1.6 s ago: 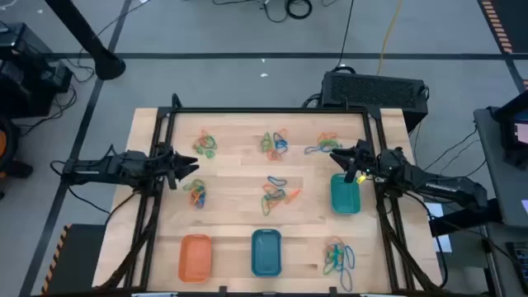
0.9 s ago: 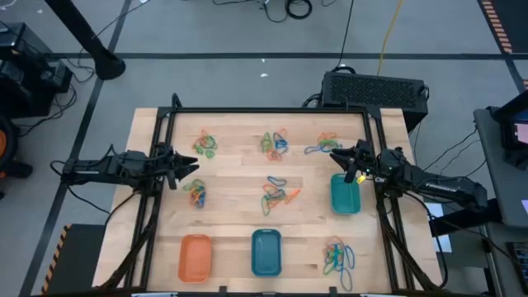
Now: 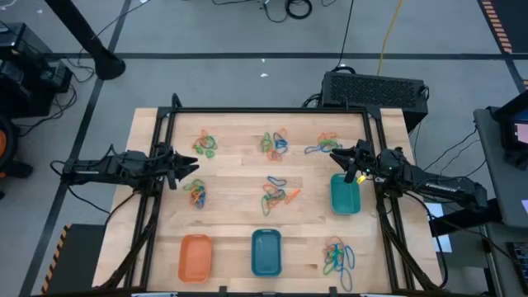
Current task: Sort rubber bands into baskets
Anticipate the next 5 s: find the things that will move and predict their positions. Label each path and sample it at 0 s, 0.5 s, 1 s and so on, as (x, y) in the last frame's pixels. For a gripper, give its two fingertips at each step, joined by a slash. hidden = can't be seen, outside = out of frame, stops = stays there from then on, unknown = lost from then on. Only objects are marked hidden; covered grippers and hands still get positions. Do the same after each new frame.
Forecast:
robot's left gripper: (199, 160)/(200, 167) (199, 160)/(200, 167) (196, 149)/(197, 155) (200, 155)/(199, 162) (220, 162)/(222, 172) (246, 166)/(249, 176) (278, 171)/(279, 181) (292, 184)/(293, 194) (294, 188)/(295, 198) (292, 194)/(293, 204) (301, 191)/(301, 191)
robot's right gripper: (329, 155)/(331, 151) (330, 153)/(331, 150) (342, 142)/(340, 140) (320, 139)/(320, 135) (282, 157)/(282, 151) (293, 182)/(293, 176) (311, 194)/(310, 188) (321, 204)/(322, 199) stops

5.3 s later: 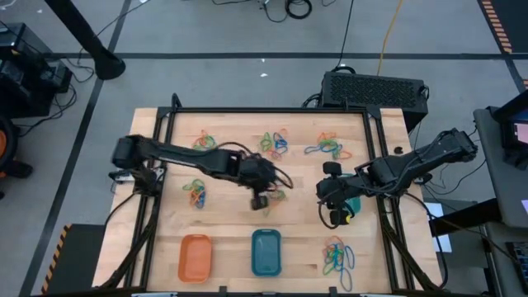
robot's left gripper: (270, 187)/(270, 187) (216, 225)/(216, 225) (188, 252)/(188, 252) (190, 246)/(190, 247) (193, 247)/(193, 250) (192, 246)/(193, 255) (192, 175)/(196, 183) (187, 187)/(192, 192) (189, 188)/(194, 193) (190, 191)/(195, 196) (190, 193)/(194, 196)
robot's right gripper: (317, 203)/(316, 196) (298, 202)/(296, 194) (271, 210)/(270, 202) (269, 215)/(270, 208) (276, 216)/(275, 209) (291, 206)/(289, 199) (276, 196)/(275, 189) (275, 195)/(275, 188) (280, 196)/(280, 190) stops

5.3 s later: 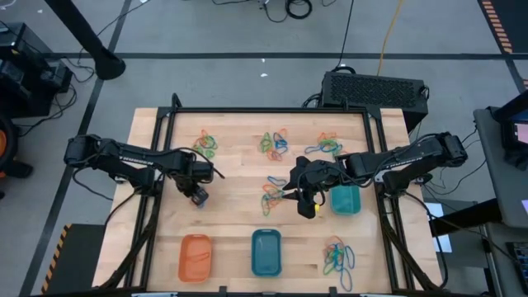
robot's left gripper: (191, 194)/(191, 195) (196, 199)/(197, 199) (189, 239)/(189, 239) (190, 253)/(190, 253) (188, 249)/(189, 255) (209, 222)/(209, 228) (238, 181)/(238, 187) (271, 158)/(271, 163) (272, 153)/(272, 158) (265, 156)/(265, 162) (268, 157)/(268, 162)
robot's right gripper: (283, 197)/(283, 190) (284, 197)/(284, 190) (284, 197)/(284, 190) (284, 196)/(283, 189) (283, 196)/(283, 189) (283, 196)/(283, 190) (289, 197)/(290, 192) (304, 211)/(306, 206) (308, 217)/(311, 212) stops

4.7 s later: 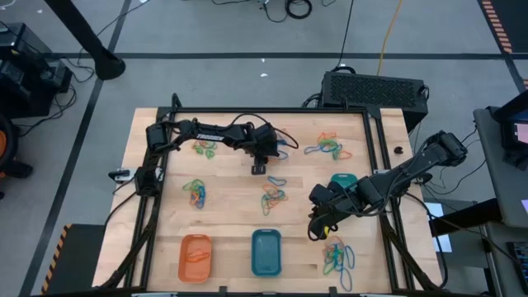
blue rubber band: (280, 154) (280, 154) (280, 154) (280, 154) (280, 154) (280, 154) (280, 154) (280, 154) hidden (279, 166) (278, 166)
robot's left gripper: (268, 156)/(268, 161) (267, 160)/(267, 164) (268, 158)/(268, 158) (271, 153)/(271, 159) (278, 136)/(280, 143) (282, 124)/(287, 129) (277, 125)/(281, 130) (266, 140)/(266, 147) (269, 157)/(267, 164) (267, 157)/(266, 164) (265, 158)/(264, 158)

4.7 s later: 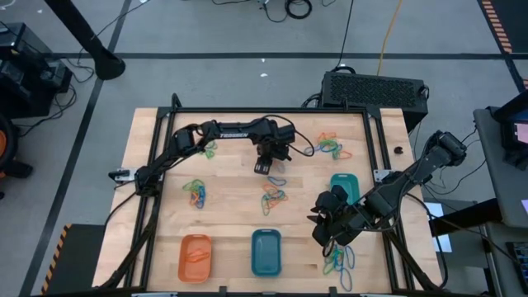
orange rubber band: hidden hidden hidden (255, 151) (237, 184) (219, 218) (201, 251) stops
robot's left gripper: (267, 157)/(266, 162) (261, 157)/(261, 157) (264, 149)/(264, 149) (246, 156)/(246, 156) (221, 192)/(221, 192) (197, 239)/(197, 239) (198, 257)/(198, 257) (186, 246)/(189, 252) (185, 202)/(188, 210) stops
robot's right gripper: (308, 217)/(311, 211) (308, 217)/(311, 211) (308, 217)/(311, 211) (307, 213)/(309, 206) (294, 190)/(297, 183) (279, 172)/(282, 165) (278, 183)/(280, 176) (290, 190)/(290, 183) (283, 187)/(284, 180) stops

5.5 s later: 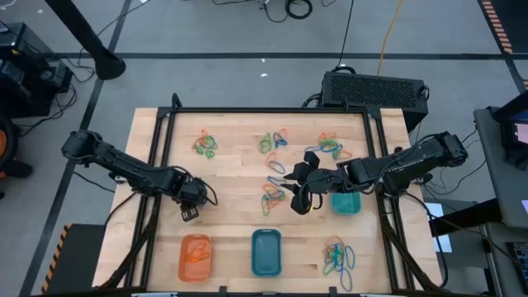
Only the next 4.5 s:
orange rubber band: hidden hidden (195, 203) (184, 224) (186, 244) hidden (192, 252) stops
robot's left gripper: (189, 200)/(191, 206) (193, 204)/(193, 204) (193, 203)/(193, 203) (184, 226)/(184, 226) (190, 248)/(190, 248) (196, 253)/(196, 253) (184, 241)/(184, 246) (219, 222)/(218, 229) (263, 210)/(261, 216) (268, 211)/(267, 217)
robot's right gripper: (282, 185)/(284, 178) (282, 185)/(284, 178) (282, 185)/(284, 178) (282, 185)/(284, 178) (282, 181)/(283, 174) (287, 183)/(288, 176) (283, 186)/(284, 180) (296, 225)/(298, 220) (325, 236)/(329, 232) (326, 243)/(332, 241)

